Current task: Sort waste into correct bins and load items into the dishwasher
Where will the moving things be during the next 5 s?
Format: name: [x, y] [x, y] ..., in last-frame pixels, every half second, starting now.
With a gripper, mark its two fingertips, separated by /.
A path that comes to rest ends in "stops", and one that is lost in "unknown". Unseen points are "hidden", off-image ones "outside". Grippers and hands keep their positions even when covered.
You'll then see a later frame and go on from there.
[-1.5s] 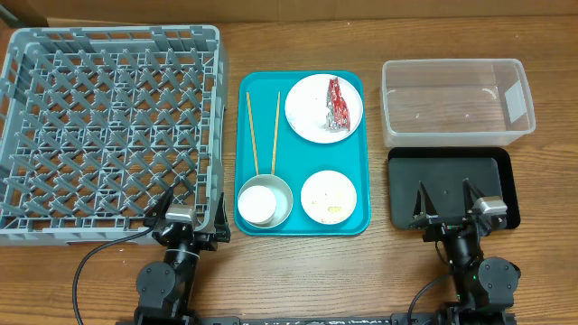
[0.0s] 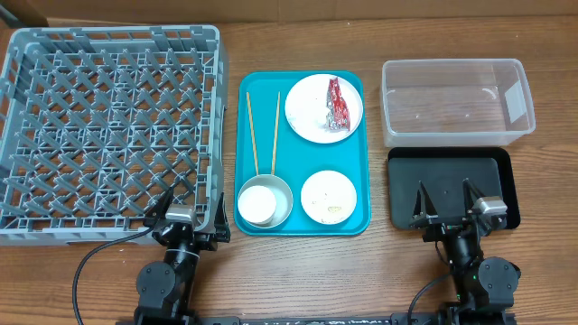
white cup: [257, 204] [257, 204] [257, 204] [257, 204] [257, 204] [257, 204] [257, 204] [257, 204] [262, 200] [296, 145] [308, 160]
robot's left gripper: [173, 189]/[221, 194] [173, 189]/[221, 194] [173, 189]/[221, 194] [179, 176]/[228, 189] [178, 145]/[231, 160] [195, 139]/[244, 147] [172, 160]/[225, 156] [152, 173]/[207, 161] [151, 174]/[206, 163] [200, 149]/[241, 154] [277, 140]/[284, 165]
robot's right gripper: [419, 184]/[464, 181] [419, 184]/[464, 181] [419, 184]/[464, 181] [411, 187]/[452, 180] [433, 180]/[478, 177] [410, 150]/[449, 160] [293, 186]/[324, 184] [273, 200]/[290, 199] [281, 199]/[281, 199] [322, 145]/[323, 145] [330, 153]/[330, 153]

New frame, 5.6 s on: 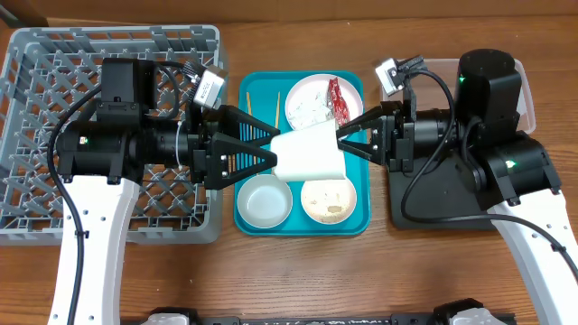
white cup: [308, 153] [287, 146] [289, 143] [290, 143] [160, 132] [76, 185] [75, 193] [81, 193] stops
robot's left gripper: [278, 134]/[275, 156] [280, 136]/[276, 156] [280, 137]/[276, 155] [278, 135]/[275, 152] [138, 152]/[166, 140] [47, 209]/[66, 183] [57, 213]/[84, 171] [59, 181]/[87, 147] [204, 141]/[249, 142] [191, 150]/[243, 151] [188, 152]/[243, 152]
robot's right gripper: [331, 140]/[331, 140] [311, 134]/[311, 134] [307, 127]/[308, 126] [325, 124]/[331, 110] [353, 150]/[379, 159] [346, 163]/[376, 168] [348, 167]/[378, 172] [349, 166]/[379, 171] [350, 157]/[381, 163] [318, 136]/[345, 134] [300, 111]/[325, 107]

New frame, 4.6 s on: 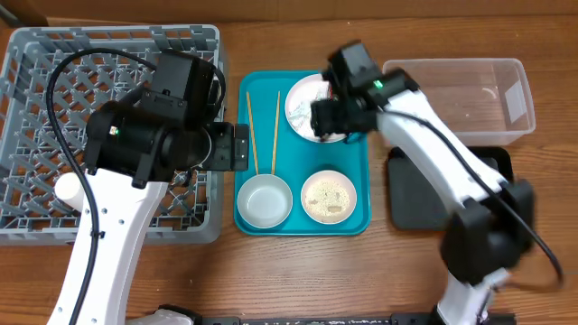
crumpled white napkin: [310, 113] [310, 113] [302, 100] [338, 79] [410, 95] [414, 102] stops
red foil wrapper: [338, 106] [338, 106] [321, 107] [308, 106] [307, 104] [307, 104] [308, 105] [312, 114] [371, 60] [407, 104] [415, 108]
robot's right gripper: [313, 127]/[340, 124] [301, 115]/[322, 112] [310, 111]/[310, 111] [345, 70]/[345, 70] [420, 79]/[432, 82] [323, 82]/[354, 81] [301, 107]/[327, 108] [320, 120]/[320, 120] [395, 70]/[395, 70] [419, 94]/[441, 99] [400, 93]/[431, 99]

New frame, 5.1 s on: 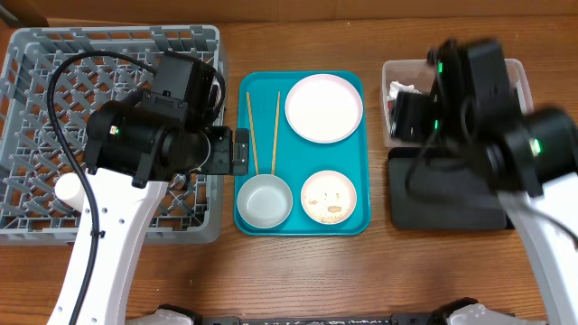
small pinkish-white bowl: [329, 197] [329, 197] [329, 197] [337, 198] [350, 194] [384, 179] [407, 185] [415, 184] [419, 178] [422, 173] [433, 174]
rice and food scraps: [329, 200] [329, 200] hidden hidden [350, 197] [386, 183] [413, 191] [426, 194] [432, 198] [435, 203] [442, 201]
robot's right gripper: [393, 114]/[428, 117] [326, 209]/[346, 204] [308, 221]/[321, 215] [313, 218]/[313, 217] [320, 195]/[320, 195] [365, 170]/[365, 170] [396, 172]/[396, 172] [416, 171]/[416, 171] [429, 163]/[429, 163] [442, 158]/[442, 158] [434, 167]/[434, 167]

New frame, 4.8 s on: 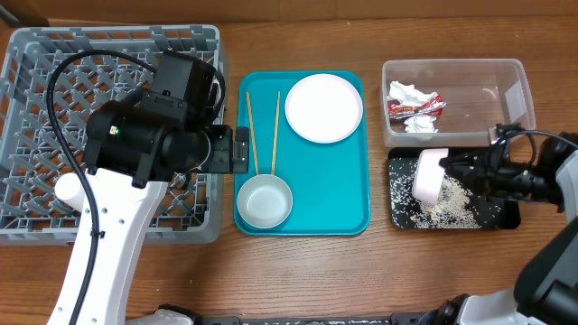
small pinkish-white bowl: [430, 175] [437, 172] [441, 169] [437, 167] [411, 172] [348, 185] [342, 180] stops
rice and food scraps: [443, 202] [441, 200] [439, 199] [439, 199] [439, 199] [439, 199] [433, 192] stops
robot's right gripper: [440, 163]/[440, 163] [434, 166]/[434, 166] [456, 164]/[456, 164] [458, 162]/[458, 162] [418, 176]/[418, 176] [331, 193]/[331, 193] [313, 195]/[326, 190] [340, 187]/[387, 164] [467, 157]/[526, 168] [465, 177]/[511, 195] [464, 176]/[509, 193]

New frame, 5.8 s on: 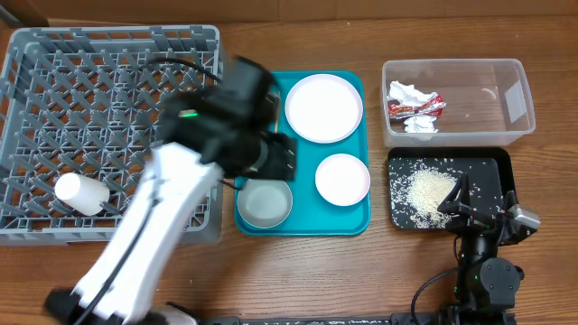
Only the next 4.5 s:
light grey bowl: [265, 200] [263, 199] [263, 195] [213, 151] [164, 124] [135, 105] [117, 107] [99, 109] [88, 101] [92, 101]
robot's left gripper: [257, 169]/[295, 169] [283, 197]/[298, 197] [287, 203]/[288, 203] [216, 146]/[216, 146] [156, 114]/[156, 114] [140, 103]/[140, 103] [186, 121]/[186, 121] [112, 107]/[112, 107] [90, 87]/[90, 87] [97, 95]/[97, 94]

